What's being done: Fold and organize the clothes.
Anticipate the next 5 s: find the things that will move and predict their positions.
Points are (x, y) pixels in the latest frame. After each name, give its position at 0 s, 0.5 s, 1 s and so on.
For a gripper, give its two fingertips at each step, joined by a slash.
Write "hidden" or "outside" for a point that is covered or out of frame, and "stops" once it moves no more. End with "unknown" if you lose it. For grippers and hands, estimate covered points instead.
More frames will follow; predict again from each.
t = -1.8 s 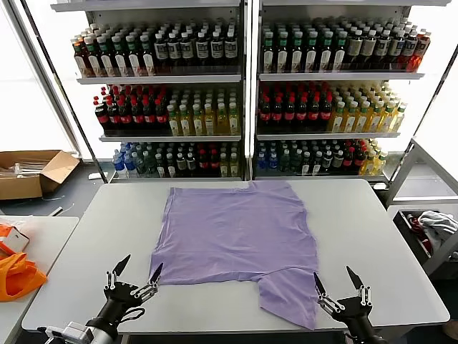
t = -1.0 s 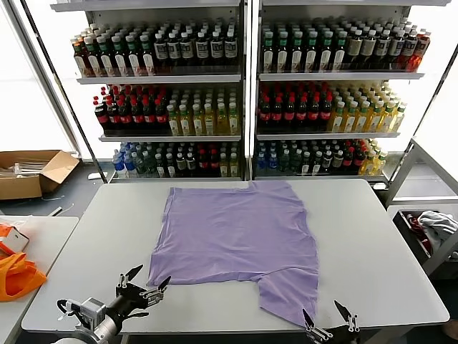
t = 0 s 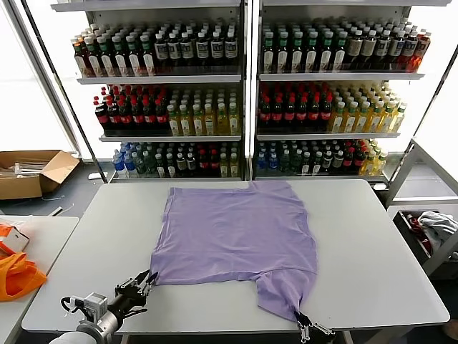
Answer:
purple T-shirt: (240, 240) (240, 240) (240, 241) (240, 241) (238, 239) (235, 237) (235, 234) stops
robot's left gripper: (152, 271)/(158, 273) (156, 277)/(159, 278) (158, 278)/(160, 279) (157, 274)/(158, 274) (149, 274)/(151, 275) (149, 255)/(151, 256) (155, 235)/(156, 236) (148, 228)/(162, 230) (152, 245)/(177, 250) (154, 253)/(171, 256) (160, 259)/(163, 259)
robot's right gripper: (297, 321)/(295, 321) (297, 320)/(295, 321) (298, 316)/(296, 316) (300, 310)/(298, 310) (302, 288)/(299, 289) (311, 248)/(309, 248) (297, 224)/(293, 225) (306, 224)/(286, 228) (327, 254)/(299, 258) (318, 269)/(305, 271) (308, 274)/(307, 275)

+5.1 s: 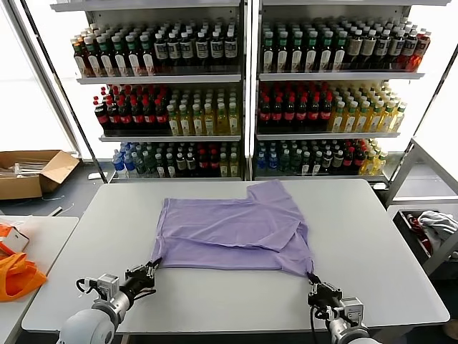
purple T-shirt: (235, 231) (235, 239) (235, 252) (231, 260) (230, 261) (230, 261) (230, 262) (230, 266) stops
robot's left gripper: (160, 259)/(162, 260) (159, 269)/(160, 270) (154, 281)/(155, 282) (146, 295)/(148, 296) (148, 292)/(149, 293) (148, 291)/(150, 292) (146, 292)/(147, 293) (141, 295)/(142, 296) (132, 287)/(144, 291) (116, 258)/(144, 268) (128, 240)/(152, 248)
robot's right gripper: (308, 275)/(306, 275) (310, 286)/(308, 287) (321, 311)/(319, 312) (328, 311)/(319, 312) (326, 297)/(308, 300) (313, 299)/(311, 300) (315, 307)/(313, 307) (321, 318)/(319, 318) (327, 289)/(315, 292) (324, 230)/(300, 237) (298, 198)/(277, 205)

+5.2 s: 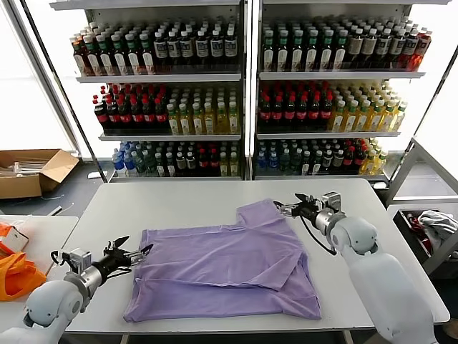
purple T-shirt: (228, 268) (228, 268) (228, 268) (228, 267) (227, 266) (225, 270) (226, 281) (228, 285) stops
robot's left gripper: (131, 235)/(154, 242) (133, 226)/(155, 232) (144, 227)/(158, 231) (153, 230)/(155, 231) (150, 223)/(152, 224) (146, 228)/(147, 229) (144, 261)/(145, 262) (139, 266)/(147, 271) (121, 261)/(147, 268) (124, 282)/(154, 281) (142, 291)/(154, 290)
robot's right gripper: (290, 194)/(269, 200) (283, 200)/(263, 205) (276, 204)/(260, 208) (269, 207)/(265, 208) (273, 199)/(272, 200) (289, 212)/(288, 213) (299, 258)/(298, 259) (311, 262)/(301, 265) (342, 241)/(314, 248) (347, 241)/(317, 248) (346, 240)/(316, 248)

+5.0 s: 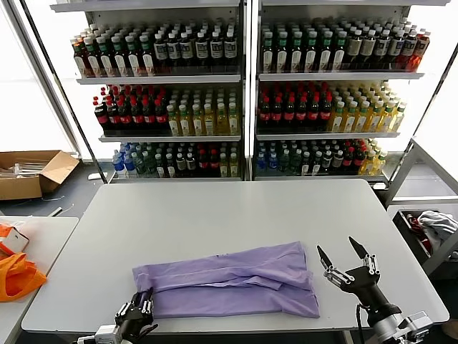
purple T-shirt: (228, 285) (203, 281) (178, 272) (182, 272) (193, 278) (196, 279) (198, 279) (198, 279) (198, 279) (191, 276) (172, 268)
robot's left gripper: (142, 291)/(154, 290) (129, 274)/(131, 274) (87, 235)/(89, 235) (151, 232)/(153, 232) (192, 256)/(193, 257) (212, 263)/(221, 267) (184, 245)/(208, 253) (146, 244)/(170, 246) (148, 256)/(168, 257) (164, 263)/(171, 264) (149, 250)/(151, 250)
robot's right gripper: (346, 240)/(316, 248) (343, 237)/(313, 246) (341, 239)/(310, 248) (339, 244)/(309, 253) (336, 246)/(305, 255) (335, 246)/(304, 255) (337, 248)/(306, 257) (338, 246)/(307, 255) (336, 243)/(305, 253) (338, 243)/(307, 253) (340, 243)/(309, 251)

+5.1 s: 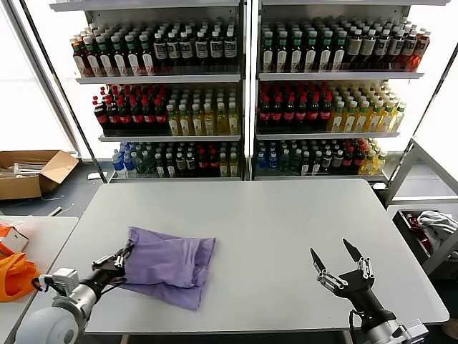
purple T-shirt: (168, 266) (164, 254) (159, 243) (193, 253) (208, 254) (208, 254) (211, 254) (229, 257) (241, 256) (252, 255) (261, 254)
robot's left gripper: (136, 245)/(138, 246) (71, 217)/(73, 217) (154, 219)/(156, 219) (237, 237)/(240, 237) (221, 208)/(239, 205) (167, 198)/(193, 192) (150, 203)/(177, 197) (136, 207)/(163, 200) (134, 209)/(162, 202) (139, 213)/(167, 207) (141, 217)/(168, 212)
robot's right gripper: (341, 242)/(310, 251) (340, 243)/(309, 252) (338, 251)/(307, 259) (331, 256)/(301, 264) (303, 258)/(276, 262) (256, 261)/(239, 262) (243, 261)/(240, 261) (272, 255)/(271, 256) (313, 248)/(303, 250) (308, 232)/(283, 237) (294, 247)/(270, 250)

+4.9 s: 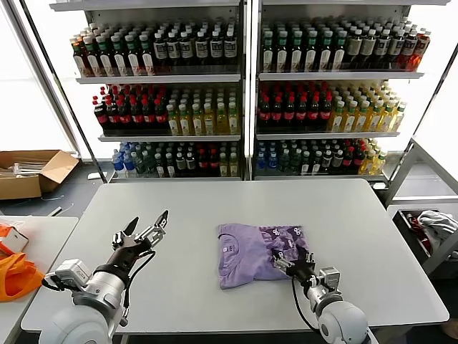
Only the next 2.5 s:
robot's left gripper: (139, 217)/(167, 211) (147, 217)/(174, 212) (146, 221)/(174, 215) (141, 220)/(169, 216) (135, 222)/(164, 221) (132, 227)/(162, 227)
robot's right gripper: (296, 248)/(271, 252) (276, 223)/(250, 229) (269, 239)/(244, 247) (313, 202)/(284, 206) (379, 221)/(345, 222) (394, 237)/(358, 239)

